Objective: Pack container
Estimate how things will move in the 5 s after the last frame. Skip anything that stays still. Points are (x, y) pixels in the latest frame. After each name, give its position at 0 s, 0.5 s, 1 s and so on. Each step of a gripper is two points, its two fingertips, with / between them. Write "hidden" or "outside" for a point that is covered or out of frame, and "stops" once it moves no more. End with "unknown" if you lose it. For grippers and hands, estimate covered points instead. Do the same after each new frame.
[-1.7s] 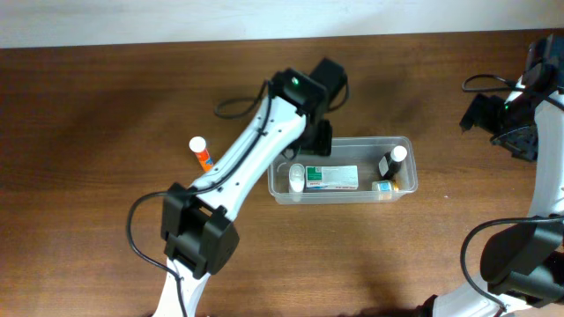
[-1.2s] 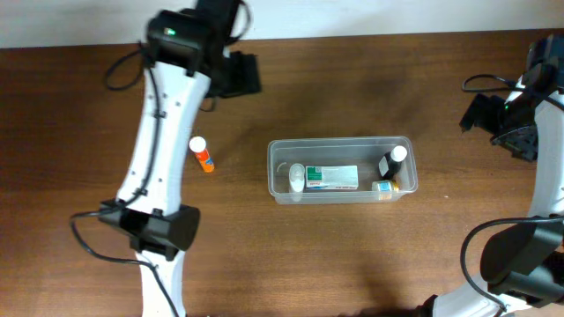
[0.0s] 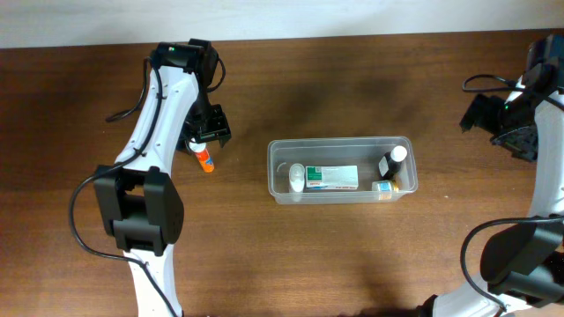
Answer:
orange tube with white cap: (202, 154) (204, 155) (208, 142) (236, 129) (273, 135) (285, 144) (284, 153) (281, 158) (280, 160) stops
robot's left gripper: (193, 154)/(221, 147) (199, 152)/(215, 148) (200, 153)/(212, 151) (219, 118)/(232, 116) (265, 133)/(279, 133) (275, 141)/(289, 141) (277, 148)/(290, 148) (277, 152)/(289, 153) (276, 158)/(288, 158) (275, 160)/(289, 160) (274, 155)/(294, 155)

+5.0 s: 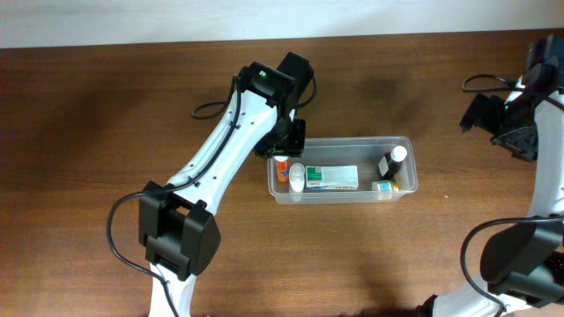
robot's left gripper: (274, 155)/(294, 155) (251, 117)/(277, 115) (215, 111)/(246, 110) (169, 164)/(225, 163) (180, 156)/(232, 170) (197, 165)/(240, 191) (157, 194)/(207, 208) (149, 193)/(201, 203) (151, 195)/(201, 203) (143, 200)/(191, 204) (143, 200)/(191, 204)

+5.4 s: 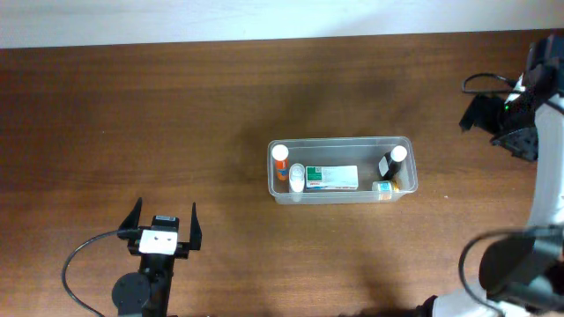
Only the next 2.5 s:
robot's right gripper: (464, 127)/(507, 150) (435, 138)/(488, 150) (410, 175)/(456, 178) (390, 189)/(435, 183) (383, 196)/(426, 189) (383, 196)/(426, 189)

